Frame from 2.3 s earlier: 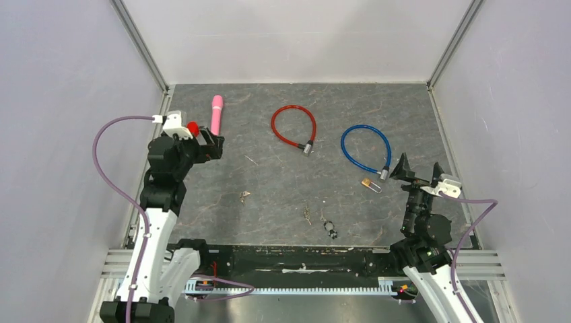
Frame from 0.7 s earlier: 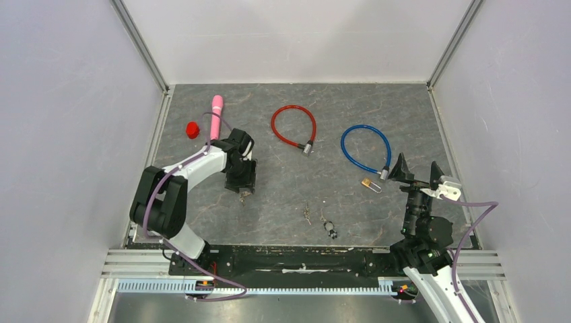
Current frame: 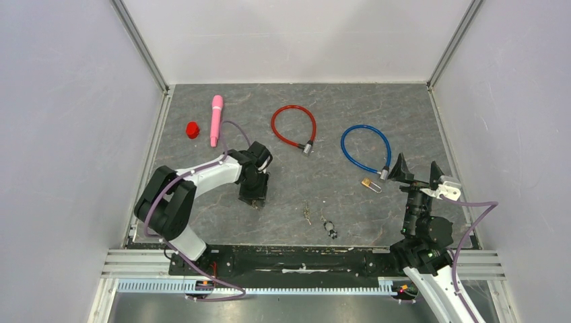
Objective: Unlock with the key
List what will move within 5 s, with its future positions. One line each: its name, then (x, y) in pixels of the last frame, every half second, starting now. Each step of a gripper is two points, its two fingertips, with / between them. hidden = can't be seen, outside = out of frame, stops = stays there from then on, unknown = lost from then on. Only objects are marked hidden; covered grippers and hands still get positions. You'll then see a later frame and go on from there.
small keys on a ring: (255, 204) (255, 205) (256, 204) (260, 201) (267, 191) (283, 183) (298, 176) (302, 170) (303, 170) (306, 168) (309, 165)
robot's left gripper: (252, 203)/(263, 204) (252, 197)/(259, 198) (253, 201)/(258, 201) (258, 198)/(258, 198) (266, 192)/(266, 192) (284, 186)/(284, 186) (296, 174)/(296, 174) (300, 170)/(300, 170) (301, 170)/(301, 170) (294, 166)/(299, 169) (303, 166)/(307, 169)
robot's right gripper: (401, 152)/(431, 159) (401, 152)/(431, 159) (400, 152)/(430, 159) (382, 151)/(412, 152) (336, 168)/(358, 156) (316, 180)/(329, 168) (308, 169)/(311, 162) (304, 161)/(304, 156) (301, 159)/(301, 159) (306, 154)/(306, 154) (308, 152)/(308, 152)

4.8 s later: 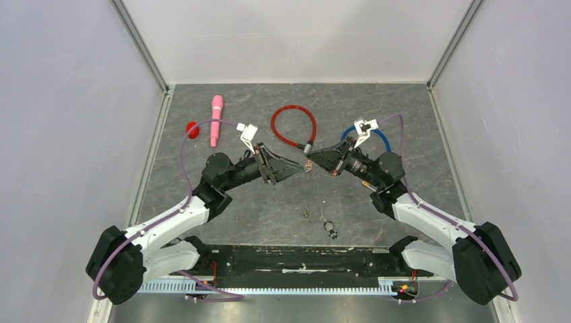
small keys on a ring: (309, 165) (309, 166) (308, 164) (308, 164) (308, 166) (308, 165) (308, 166) (297, 166) (270, 168) (261, 177) (258, 181)
robot's left gripper: (299, 164)/(303, 167) (304, 162)/(308, 165) (309, 165)/(310, 166) (309, 164)/(311, 165) (309, 164)/(310, 165) (307, 164)/(309, 165) (308, 164)/(308, 164) (303, 167)/(303, 167) (269, 171)/(269, 171) (260, 175)/(260, 175) (258, 179)/(258, 179)
robot's right gripper: (307, 153)/(307, 153) (307, 152)/(307, 152) (306, 151)/(306, 151) (306, 151)/(306, 151) (307, 150)/(307, 150) (307, 150)/(307, 150) (306, 152)/(306, 152) (305, 156)/(309, 151) (306, 140)/(325, 137) (309, 132)/(327, 135) (307, 140)/(317, 142)

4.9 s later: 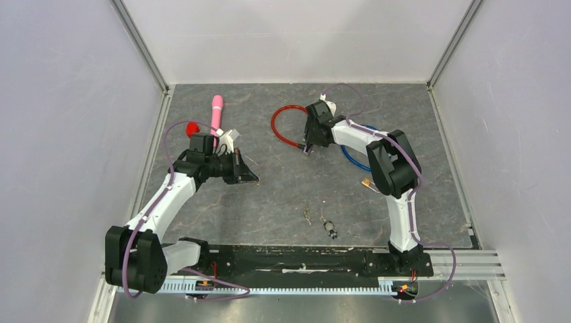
small keys on a ring: (258, 181) (260, 183) (267, 184) (269, 185) (271, 186) (286, 191) (297, 188) (295, 185) (285, 183) (278, 182) (280, 184)
red cable lock: (294, 128) (294, 137) (304, 154) (306, 157) (306, 157) (303, 155) (300, 159) (297, 165) (294, 167) stops
robot's left gripper: (258, 179)/(258, 179) (259, 182)/(259, 182) (267, 187)/(267, 187) (266, 187)/(266, 187) (267, 188)/(267, 188) (283, 193)/(283, 193) (298, 191)/(298, 191) (296, 186)/(296, 186) (280, 181)/(280, 181) (278, 184)/(278, 184) (279, 186)/(279, 186)
robot's right gripper: (308, 140)/(318, 142) (314, 149)/(317, 150) (325, 169)/(330, 170) (324, 170)/(332, 171) (326, 172)/(331, 173) (323, 169)/(328, 171) (321, 158)/(326, 160) (320, 170)/(324, 172) (312, 173)/(321, 173) (313, 172)/(320, 171) (316, 171)/(316, 171)

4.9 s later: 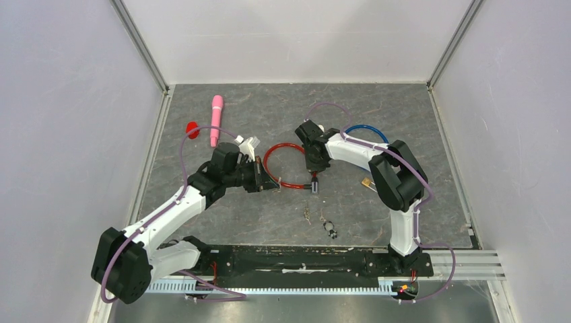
small keys on a ring: (279, 184) (284, 183) (293, 185) (300, 188) (302, 189) (302, 188) (302, 186) stops
red cable lock: (292, 168) (298, 156) (300, 155) (300, 153) (298, 150) (296, 148) (295, 145) (296, 142) (295, 142) (293, 142) (291, 141)
robot's left gripper: (279, 186)/(279, 186) (283, 184)/(283, 184) (296, 186)/(296, 186) (300, 188)/(300, 188) (303, 189)/(303, 189) (302, 189)/(302, 189) (303, 185)/(303, 185) stops
robot's right gripper: (315, 171)/(316, 171) (320, 160)/(321, 160) (321, 166)/(321, 166) (320, 156)/(321, 156) (317, 155)/(317, 155) (316, 156)/(316, 156) (315, 153)/(315, 153) (317, 151)/(317, 151) stops

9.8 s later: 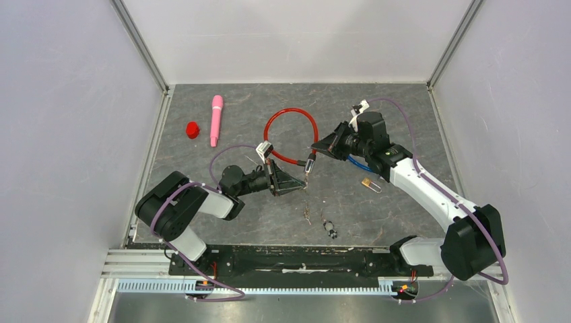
red cable lock: (291, 139) (292, 138) (292, 138) (292, 137) (291, 135) (290, 134) (288, 133) (288, 131) (285, 129) (290, 133) (304, 141)
robot's left gripper: (306, 183)/(306, 183) (306, 183)/(306, 183) (307, 183)/(307, 183) (307, 181)/(307, 181) (307, 180)/(307, 180) (306, 180)/(306, 180) (305, 180)/(305, 180) (307, 179)/(307, 179) (306, 174)/(306, 174) (304, 172)/(304, 172) (303, 169)/(303, 169)
robot's right gripper: (314, 147)/(314, 147) (315, 146)/(315, 146) (315, 146)/(315, 146) (315, 144)/(315, 145) (314, 143)/(315, 143) (312, 143)/(312, 143) (312, 144)/(312, 144) (311, 143)/(311, 143) (308, 141)/(308, 141) (304, 143)/(307, 144) (302, 152)/(304, 152)

